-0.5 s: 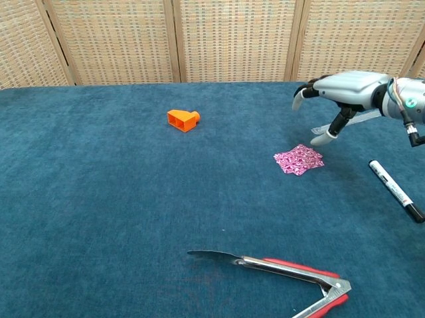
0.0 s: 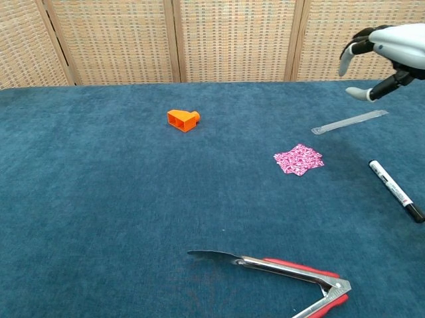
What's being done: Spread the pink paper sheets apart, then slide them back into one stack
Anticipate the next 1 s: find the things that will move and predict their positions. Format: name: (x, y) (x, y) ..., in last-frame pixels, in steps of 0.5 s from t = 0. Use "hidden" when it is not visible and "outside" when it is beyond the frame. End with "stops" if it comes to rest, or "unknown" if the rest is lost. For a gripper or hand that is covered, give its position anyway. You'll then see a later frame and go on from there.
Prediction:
robot's right hand: (354, 70) outside outside

